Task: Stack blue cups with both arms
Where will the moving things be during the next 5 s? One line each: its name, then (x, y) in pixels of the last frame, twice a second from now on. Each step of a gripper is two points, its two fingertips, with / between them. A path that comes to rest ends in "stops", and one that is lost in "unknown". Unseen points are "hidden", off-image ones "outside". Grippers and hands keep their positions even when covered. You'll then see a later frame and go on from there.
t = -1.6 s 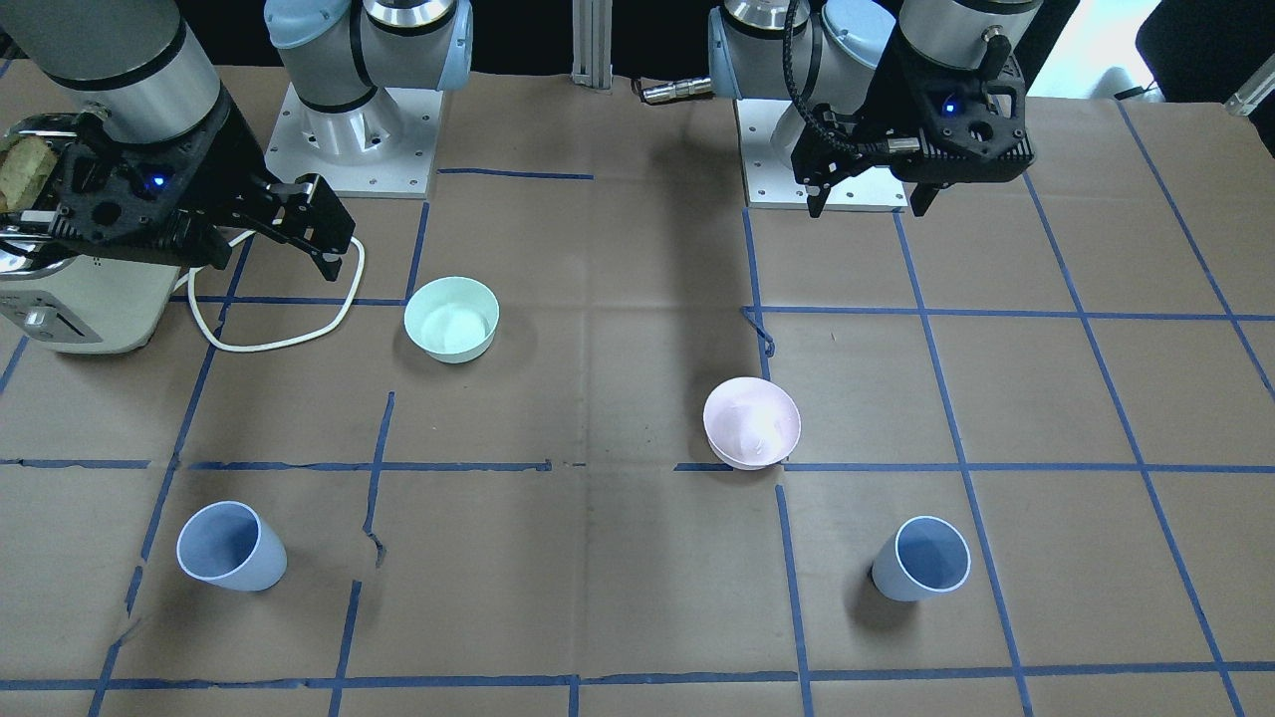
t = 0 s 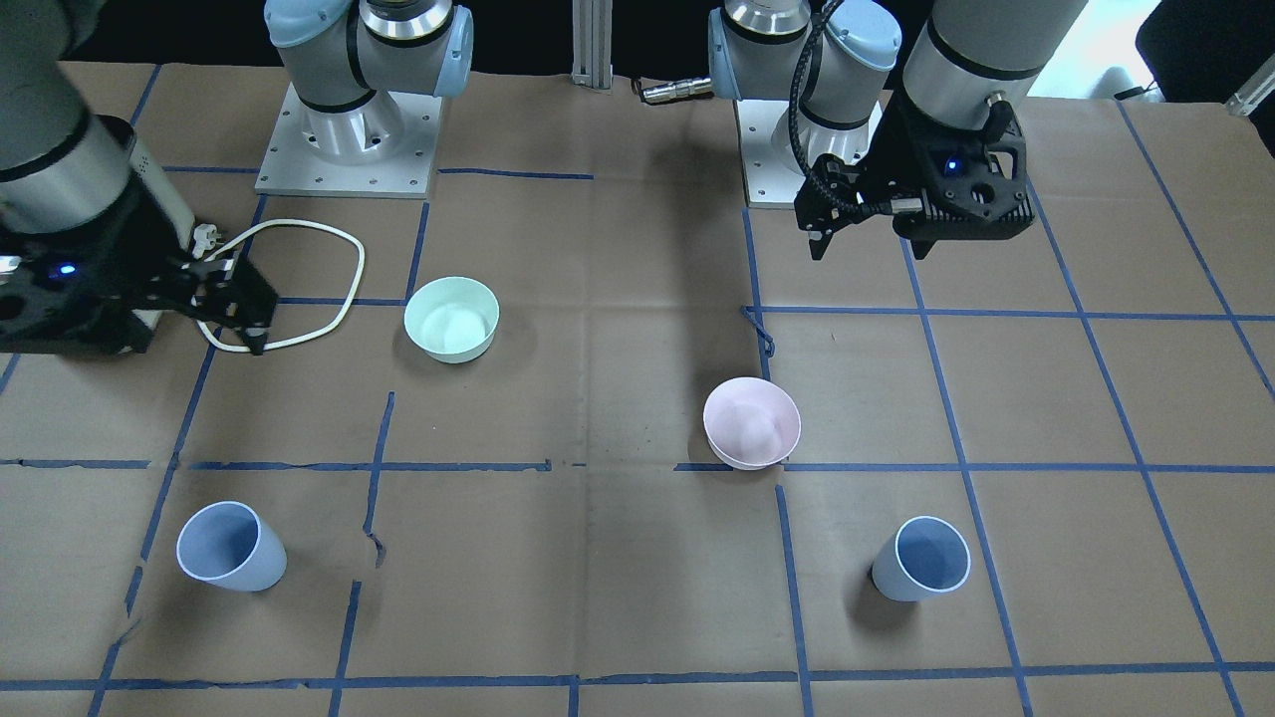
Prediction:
blue cup: (231, 548) (231, 548) (231, 548) (231, 548) (231, 548) (221, 507) (207, 455) (207, 423) (212, 400) (217, 377) (245, 388)
blue cup: (920, 560) (920, 560) (920, 560) (920, 560) (920, 560) (905, 560) (887, 561) (816, 561) (721, 561) (627, 560) (582, 560)
robot's left gripper: (909, 275)/(817, 275) (930, 390)/(840, 387) (944, 496)/(858, 492) (935, 557)/(852, 552) (914, 562)/(843, 557) (891, 560)/(861, 558) (871, 558)/(866, 558) (763, 565)/(758, 565) (579, 564)/(575, 564) (556, 556)/(548, 556) (592, 533)/(523, 533)
robot's right gripper: (209, 380)/(101, 377) (122, 499)/(11, 504) (174, 563)/(78, 569) (219, 546)/(132, 552) (222, 542)/(151, 546) (183, 541)/(172, 541) (158, 483)/(154, 483) (159, 361)/(154, 361) (165, 352)/(161, 352) (167, 356)/(163, 356) (165, 371)/(160, 371)

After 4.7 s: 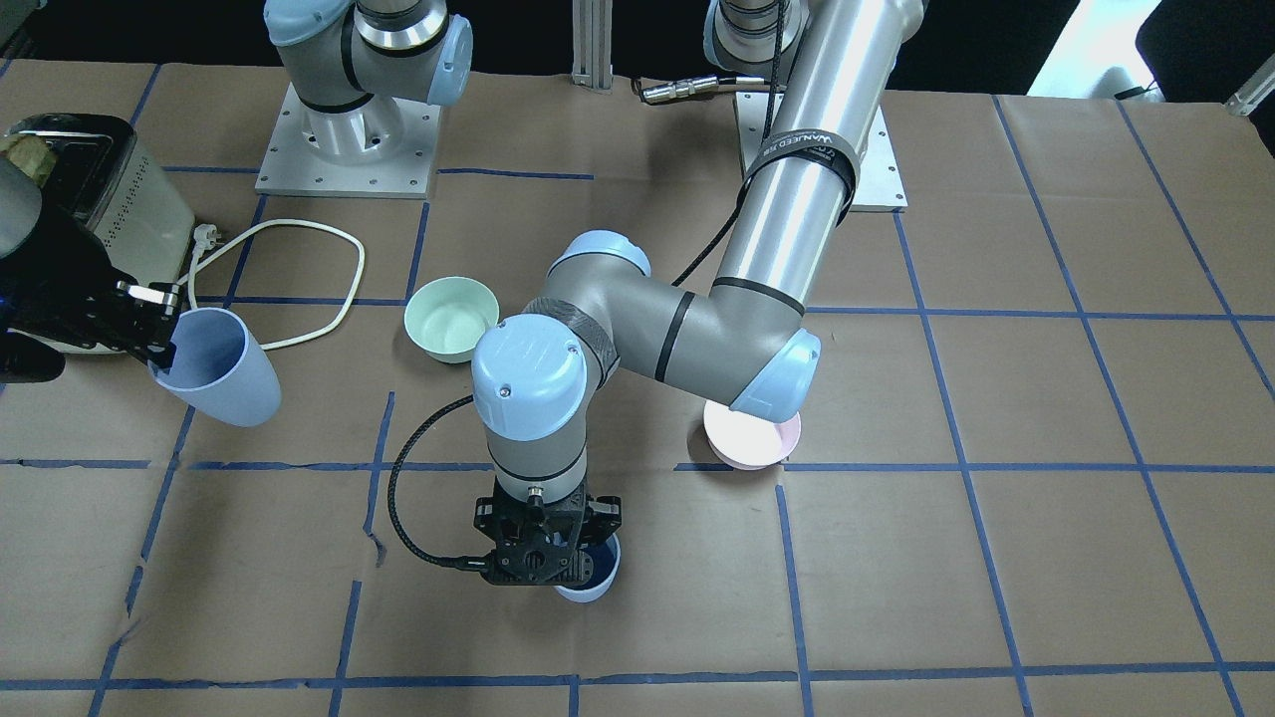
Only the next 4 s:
blue cup: (219, 366) (269, 407) (318, 448) (452, 477) (571, 504) (587, 528) (584, 541) stops
robot's left gripper: (571, 550)/(536, 550) (627, 504)/(544, 504) (747, 404)/(658, 397) (796, 304)/(703, 290) (855, 255)/(762, 249) (866, 252)/(773, 247) (871, 245)/(777, 243) stops
robot's right gripper: (168, 360)/(163, 360) (170, 389)/(165, 389) (251, 444)/(246, 444) (439, 472)/(434, 471) (539, 481)/(535, 480) (547, 516)/(542, 515) (546, 524)/(542, 524) (562, 536)/(513, 527) (499, 452)/(400, 439)

